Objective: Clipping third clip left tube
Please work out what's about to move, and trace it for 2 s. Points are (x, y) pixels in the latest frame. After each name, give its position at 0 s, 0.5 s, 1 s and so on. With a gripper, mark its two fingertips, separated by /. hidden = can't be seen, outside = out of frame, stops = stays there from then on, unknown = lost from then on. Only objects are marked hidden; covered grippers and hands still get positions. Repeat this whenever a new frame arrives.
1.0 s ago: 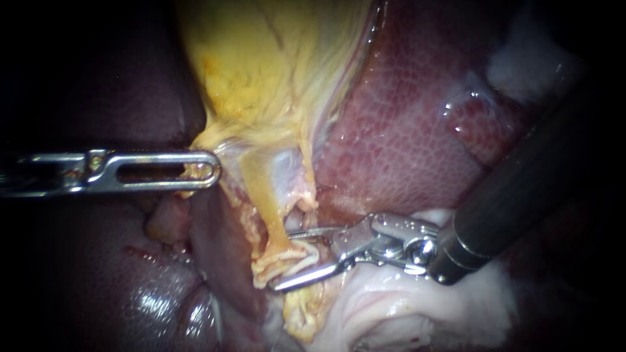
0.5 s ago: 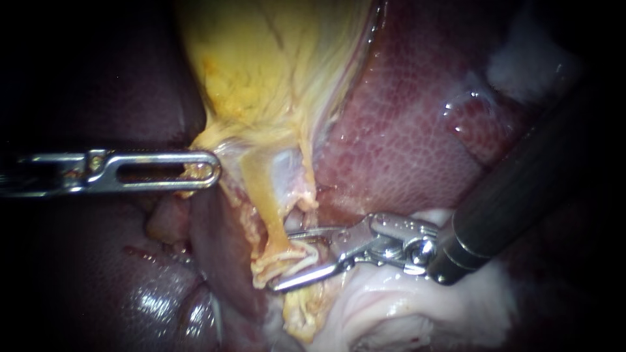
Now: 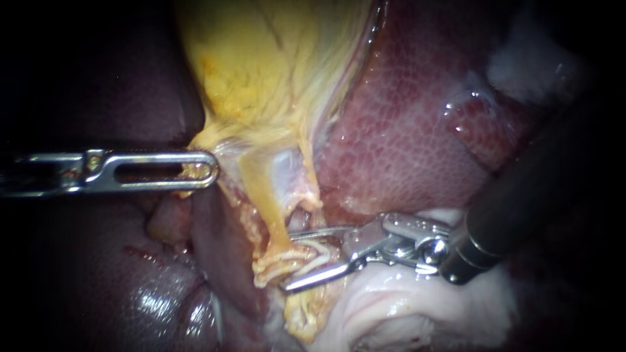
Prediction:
white surgical clip: (305, 260) (315, 243) (297, 241) (281, 243) (264, 245)
right gripper: (287, 289)/(279, 238) (294, 271)/(285, 222) (274, 268)/(266, 220) (258, 270)/(248, 223) (241, 272)/(229, 226)

